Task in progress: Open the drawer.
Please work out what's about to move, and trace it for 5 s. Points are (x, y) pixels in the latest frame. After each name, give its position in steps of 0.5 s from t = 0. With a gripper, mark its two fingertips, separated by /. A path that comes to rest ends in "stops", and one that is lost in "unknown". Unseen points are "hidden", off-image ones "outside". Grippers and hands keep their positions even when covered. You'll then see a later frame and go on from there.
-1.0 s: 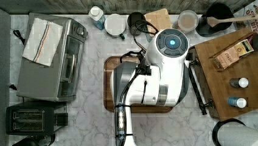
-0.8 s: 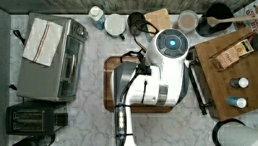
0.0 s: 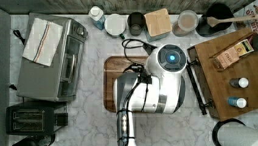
wooden drawer with black handle: (223, 75) (223, 75) (223, 75) (223, 75) (223, 75) (223, 75) (223, 75) (223, 75) (223, 75) (220, 76) (218, 77)
gripper: (159, 77)/(141, 70) (163, 84)/(145, 84) (175, 81)/(157, 86) (189, 84)/(172, 89) (197, 84)/(180, 90) (199, 85)/(182, 91) (205, 87)/(189, 93) (206, 89)/(189, 94) (200, 88)/(185, 93) (196, 89)/(181, 95) (193, 88)/(177, 94)

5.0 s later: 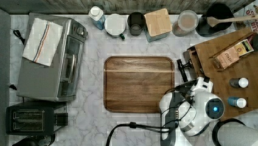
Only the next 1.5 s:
wooden drawer with black handle: (218, 77) (203, 83) (189, 88) (189, 88)
gripper: (193, 88)/(177, 94) (176, 92)/(160, 96) (161, 97)/(146, 103) (161, 98)/(145, 102)

